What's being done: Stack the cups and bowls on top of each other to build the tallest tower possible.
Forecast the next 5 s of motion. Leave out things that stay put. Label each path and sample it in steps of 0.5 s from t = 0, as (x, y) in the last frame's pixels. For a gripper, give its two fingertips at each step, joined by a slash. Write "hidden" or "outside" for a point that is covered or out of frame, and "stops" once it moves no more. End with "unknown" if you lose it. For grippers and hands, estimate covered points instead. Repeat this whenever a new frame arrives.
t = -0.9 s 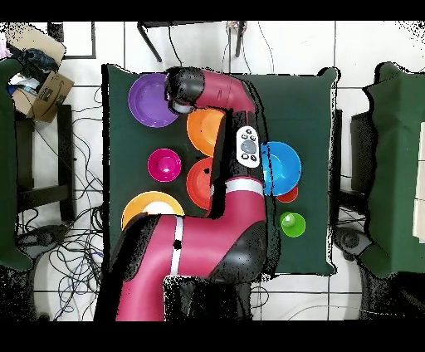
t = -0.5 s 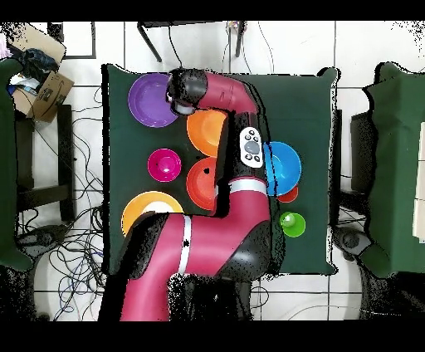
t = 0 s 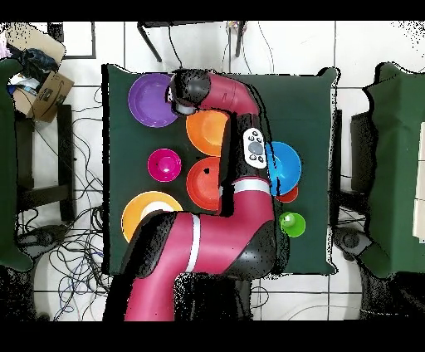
purple bowl: (156, 100) (156, 100) (153, 97) (152, 97) (150, 102) (149, 98) (151, 81) (161, 74) (220, 67) (235, 77) (234, 86)
gripper: (174, 97)/(186, 100) (174, 98)/(180, 99) (176, 95)/(176, 95) (175, 96)/(175, 96) (170, 103)/(170, 103) (168, 100)/(168, 100) (174, 78)/(174, 78) (191, 76)/(191, 76) (260, 77)/(260, 77) (282, 86)/(282, 86) (268, 96)/(268, 96)

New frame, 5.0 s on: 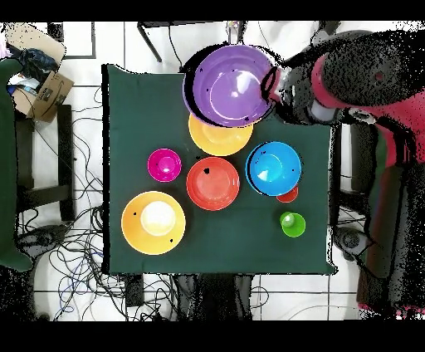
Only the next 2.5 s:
purple bowl: (234, 86) (225, 109) (222, 130) (216, 146) (208, 153) (205, 157)
gripper: (268, 96)/(268, 96) (254, 118)/(254, 118) (251, 140)/(251, 140) (245, 154)/(245, 154) (237, 156)/(237, 156) (232, 155)/(232, 155)

